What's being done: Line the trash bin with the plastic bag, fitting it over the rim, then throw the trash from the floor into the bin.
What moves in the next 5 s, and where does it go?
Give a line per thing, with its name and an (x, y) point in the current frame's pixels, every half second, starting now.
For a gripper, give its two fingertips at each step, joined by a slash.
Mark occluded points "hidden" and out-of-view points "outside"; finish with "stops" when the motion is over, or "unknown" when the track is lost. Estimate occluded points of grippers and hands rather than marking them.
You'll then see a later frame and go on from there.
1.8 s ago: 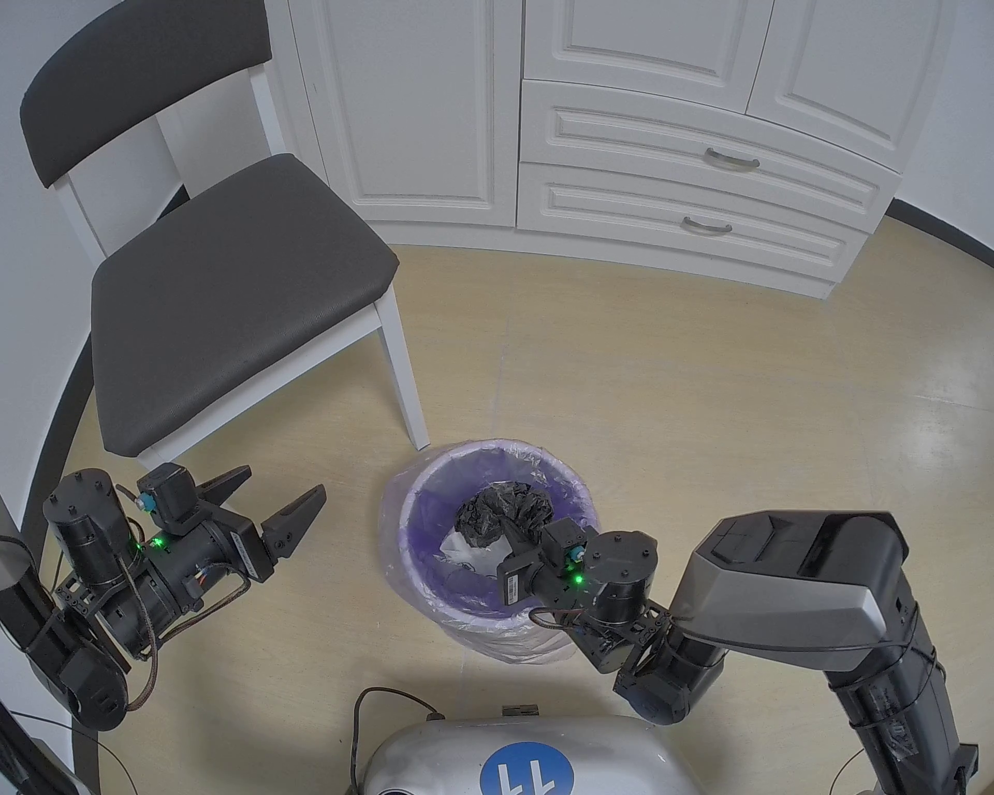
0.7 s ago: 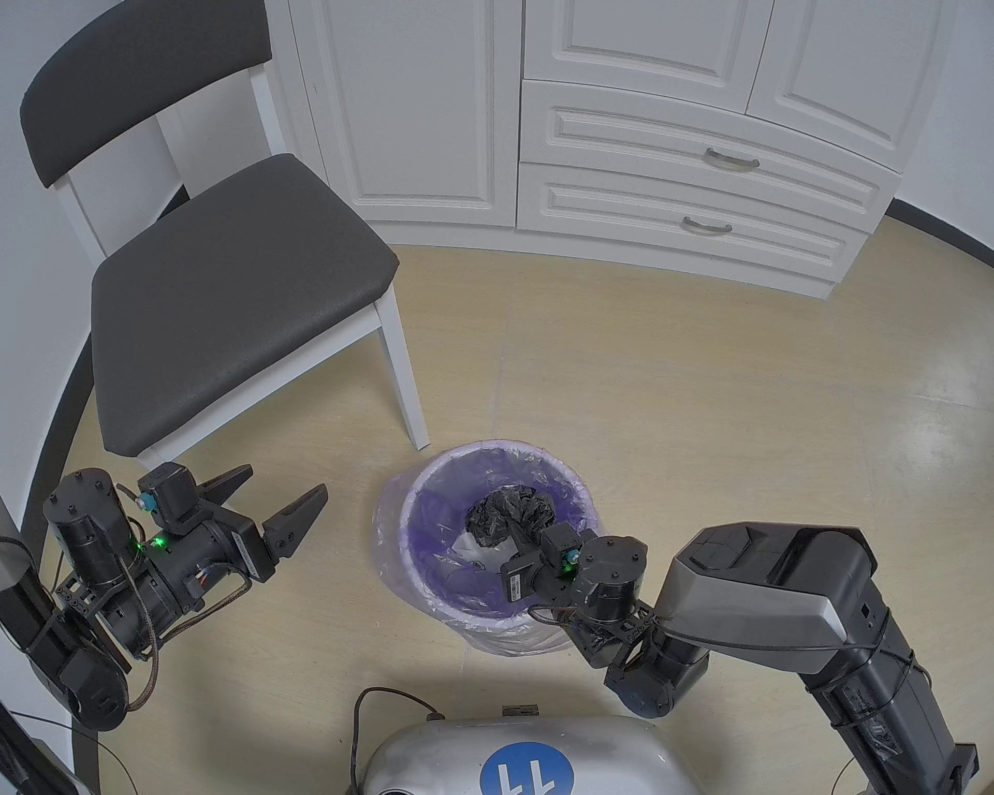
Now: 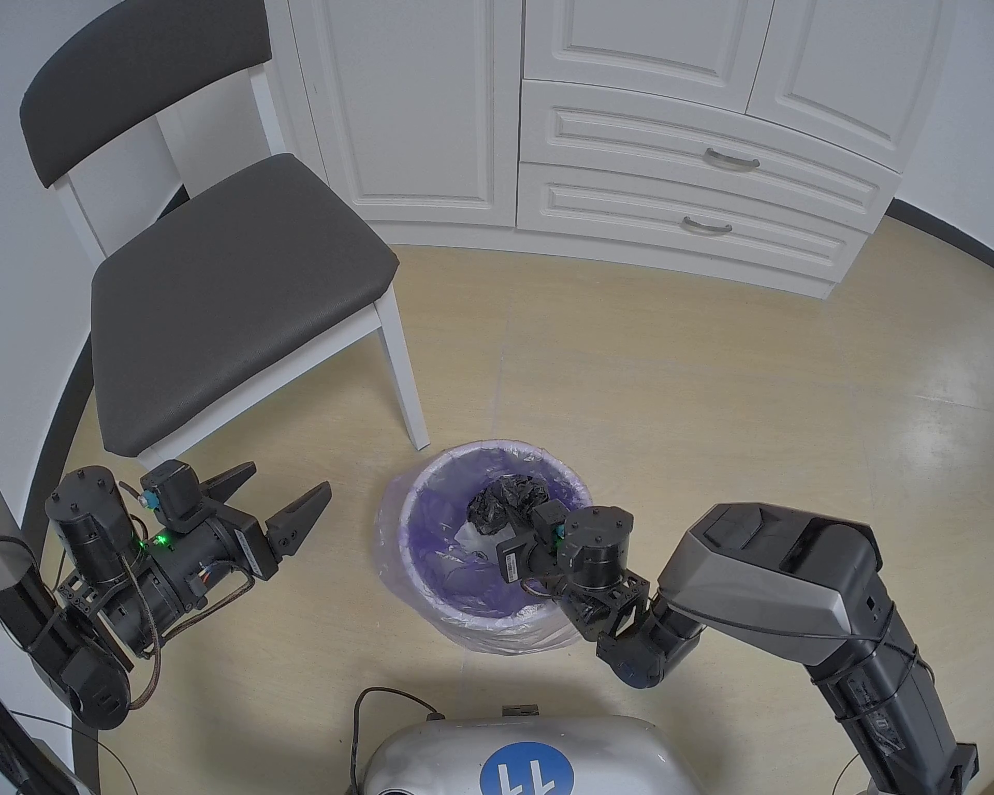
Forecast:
crumpled black plastic bag: (508, 506) (494, 511) (500, 514) stops
white plastic wrapper: (488, 542) (477, 551) (486, 554) (494, 559) (492, 562) stops
robot's left gripper: (253, 469)/(324, 487) (253, 468)/(326, 488) (253, 470)/(326, 490) (253, 470)/(326, 490) (253, 469)/(325, 489) (253, 469)/(325, 489) (252, 473)/(324, 493) (242, 471)/(316, 488) (235, 476)/(318, 491) (213, 442)/(296, 449) (162, 416)/(242, 419)
robot's right gripper: (511, 509)/(516, 507) (492, 513)/(497, 510) (497, 513)/(502, 511) (503, 517)/(507, 514) (486, 527)/(514, 513) (464, 533)/(528, 501) (472, 512)/(539, 478) (514, 451)/(590, 424) (623, 395)/(701, 387) (712, 385)/(785, 381) (775, 369)/(847, 366)

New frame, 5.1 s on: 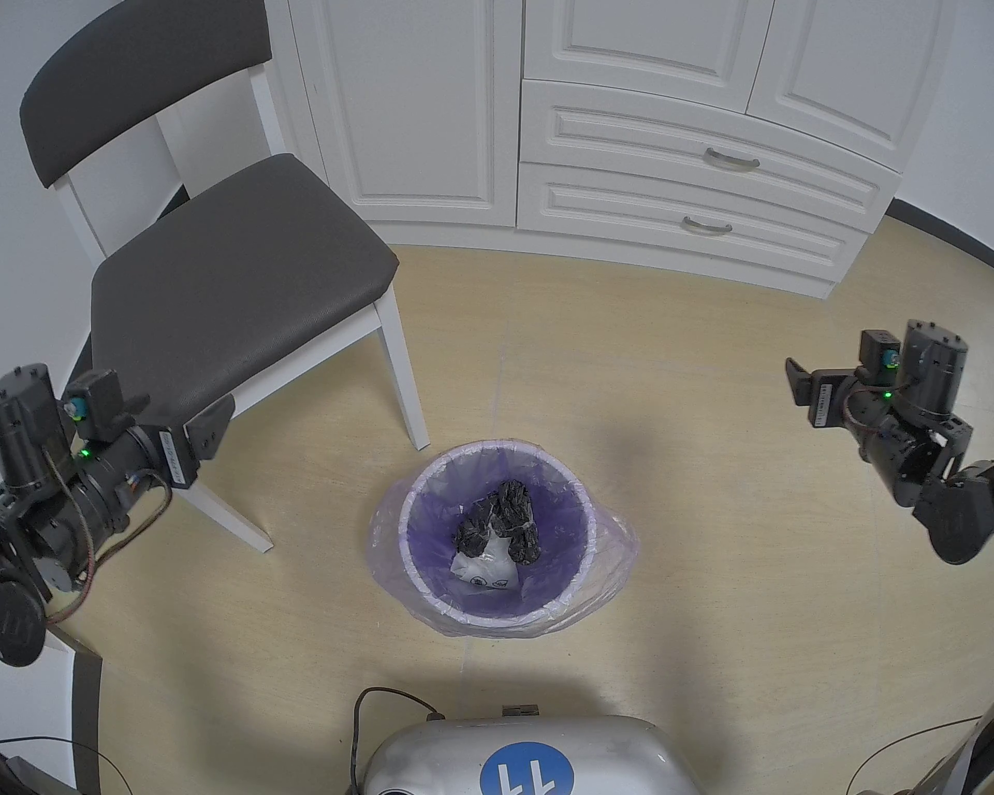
robot's left gripper: (146, 398)/(226, 399) (57, 361)/(132, 350) outside/(37, 382) outside outside outside outside outside (13, 655)/(67, 665) (17, 656)/(75, 671) (27, 658)/(89, 681)
robot's right gripper: (793, 363)/(865, 362) (898, 342)/(962, 354) (981, 372)/outside outside outside outside outside outside (993, 609)/outside (951, 650)/outside (939, 662)/(993, 627)

